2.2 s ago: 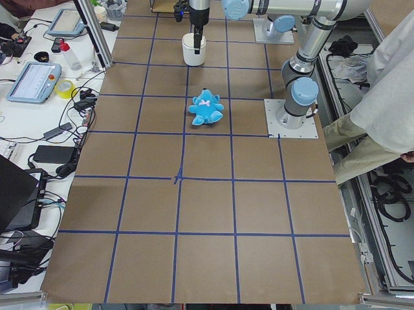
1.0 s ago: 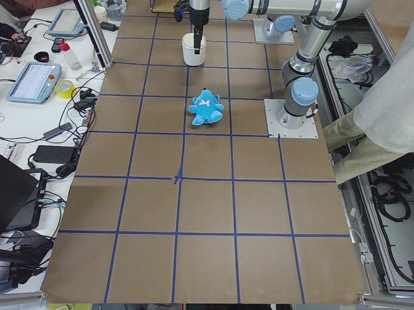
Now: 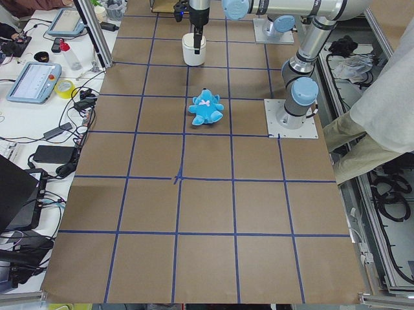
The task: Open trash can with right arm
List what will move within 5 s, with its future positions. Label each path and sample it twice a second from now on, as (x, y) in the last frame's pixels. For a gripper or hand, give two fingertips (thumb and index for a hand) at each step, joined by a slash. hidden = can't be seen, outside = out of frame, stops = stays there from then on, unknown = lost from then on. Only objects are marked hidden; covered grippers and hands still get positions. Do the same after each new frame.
robot's right gripper: outside outside (203, 12)/(203, 12) (204, 19)/(204, 19) (199, 20)/(199, 20) (196, 24)/(196, 24) (190, 24)/(190, 24) (190, 29)/(190, 29) (191, 34)/(191, 34) (190, 36)/(190, 36) (190, 37)/(190, 37)

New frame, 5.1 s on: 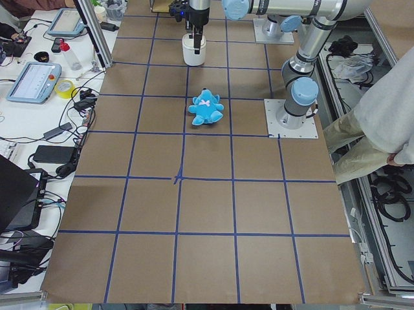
person's hand: (387, 160)/(392, 165) (387, 160)/(392, 165) (387, 160)/(392, 165) (387, 160)/(392, 165) (387, 160)/(392, 165) (386, 160)/(391, 165) (386, 160)/(390, 165) (386, 161)/(391, 165) (387, 161)/(392, 166) (391, 157)/(397, 161) (398, 148)/(405, 151)
robot's right gripper: (190, 37)/(190, 37) (191, 37)/(191, 37) (193, 36)/(193, 36) (196, 36)/(196, 36) (196, 38)/(196, 37) (195, 34)/(195, 33) (192, 26)/(192, 26) (187, 6)/(187, 6) outside outside outside

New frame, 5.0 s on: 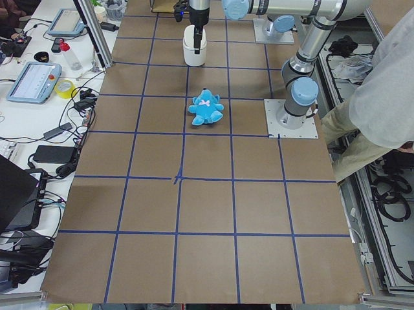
person's hand: (399, 149)/(406, 152) (387, 130)/(393, 133) (376, 111)/(381, 114) (365, 92)/(370, 96) (356, 75)/(360, 78) (350, 69)/(354, 72) (347, 67)/(352, 70) (347, 66)/(351, 70) (346, 64)/(350, 69) (342, 60)/(347, 65) (338, 55)/(343, 60)

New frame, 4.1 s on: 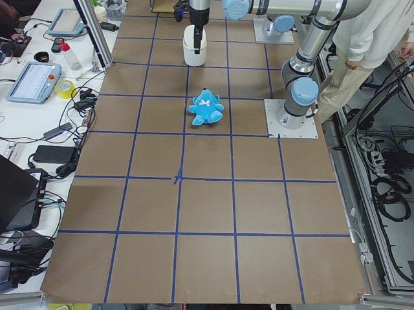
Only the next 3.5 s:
person's hand: (345, 64)/(350, 68) (341, 59)/(346, 63) (337, 54)/(342, 59) (336, 54)/(340, 58) (337, 58)/(341, 62) (339, 61)/(343, 65) (342, 65)/(347, 68) (344, 67)/(349, 70)

